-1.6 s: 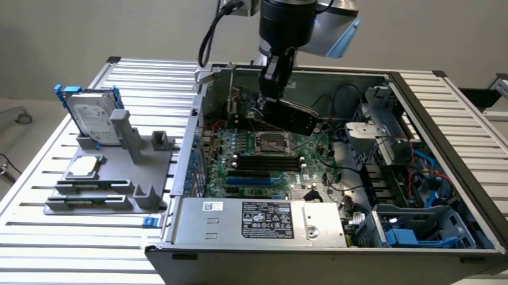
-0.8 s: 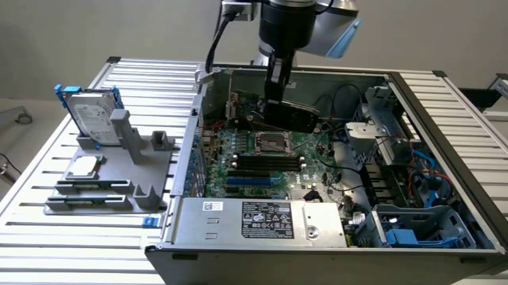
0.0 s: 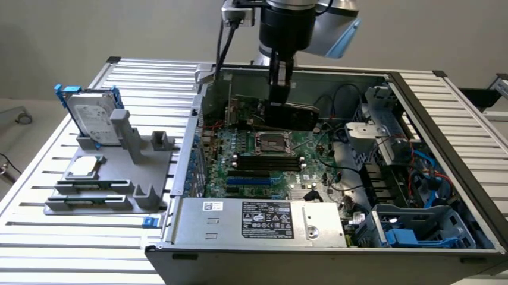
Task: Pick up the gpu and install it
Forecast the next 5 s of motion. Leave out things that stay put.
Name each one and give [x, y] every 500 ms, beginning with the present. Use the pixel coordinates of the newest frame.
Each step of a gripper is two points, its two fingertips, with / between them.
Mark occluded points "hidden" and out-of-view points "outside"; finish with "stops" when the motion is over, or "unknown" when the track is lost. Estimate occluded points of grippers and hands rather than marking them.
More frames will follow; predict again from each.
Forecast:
graphics card with black cooler: [273, 114] [272, 115] [271, 116] [268, 117] [266, 119] [264, 123] [263, 127] [262, 128] [260, 129] stops
gripper: [273, 107]/[273, 112] [273, 107]/[274, 113] [271, 108]/[272, 114] [268, 109]/[268, 115] [267, 112]/[267, 118] [265, 116]/[266, 121] [263, 121]/[264, 127] [263, 122]/[263, 128] [260, 123]/[261, 129] stops

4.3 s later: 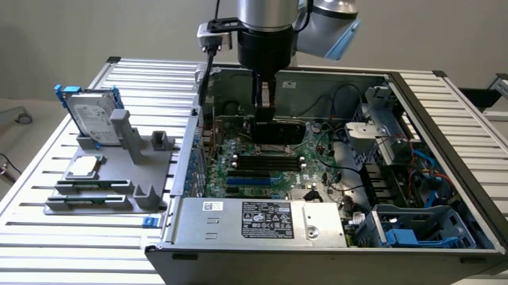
graphics card with black cooler: [259, 130] [258, 131] [258, 133] [257, 135] [256, 137] [255, 140] [253, 143] [252, 146] [252, 150] [251, 154] [250, 158]
gripper: [260, 123]/[260, 129] [259, 124]/[260, 130] [259, 127]/[260, 133] [259, 128]/[260, 134] [259, 132]/[260, 138] [259, 133]/[260, 139] [256, 136]/[256, 142] [253, 141]/[254, 148] [253, 144]/[254, 151] [253, 148]/[253, 155] [252, 152]/[253, 158]

